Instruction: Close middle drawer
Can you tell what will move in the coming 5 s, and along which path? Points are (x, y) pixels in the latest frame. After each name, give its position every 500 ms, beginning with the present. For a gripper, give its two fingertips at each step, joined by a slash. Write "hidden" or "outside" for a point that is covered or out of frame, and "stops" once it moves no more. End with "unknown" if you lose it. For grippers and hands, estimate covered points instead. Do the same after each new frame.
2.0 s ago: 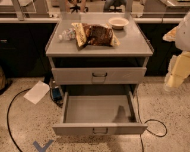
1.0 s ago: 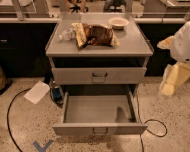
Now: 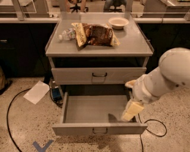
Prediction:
robot gripper: (125, 85)/(123, 120) (124, 93)/(123, 108) (123, 99)/(123, 101) (118, 107)/(118, 109) (113, 119)/(113, 121) (112, 129)/(112, 131) (113, 135)/(113, 137) (111, 139)/(111, 141) (107, 145)/(107, 147) (105, 148)/(106, 150) (106, 146)/(106, 148)

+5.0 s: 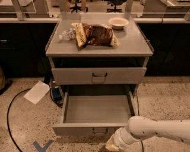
gray drawer with metal handle: (99, 109) (99, 109) (99, 109) (99, 109) (99, 108) (99, 106) (99, 104) (98, 101) (98, 101) (98, 98) (98, 96)
robot gripper: (106, 146)/(106, 148) (106, 140)/(106, 142) (107, 138)/(107, 140) (109, 135)/(109, 136) (110, 132)/(111, 133) (110, 131)/(111, 133) (110, 129)/(110, 131) (109, 125)/(110, 127) (108, 121)/(109, 122) (108, 119)/(108, 121) (107, 115)/(108, 117)

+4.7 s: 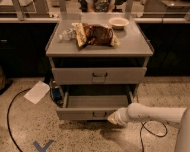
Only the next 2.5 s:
gray drawer with metal handle: (98, 97) (98, 95) (98, 92) (98, 89) (98, 87) (98, 86)
robot gripper: (108, 118)/(108, 120) (107, 113)/(107, 115) (109, 109)/(109, 111) (111, 106)/(112, 108) (112, 104)/(112, 106) (110, 102)/(111, 104)

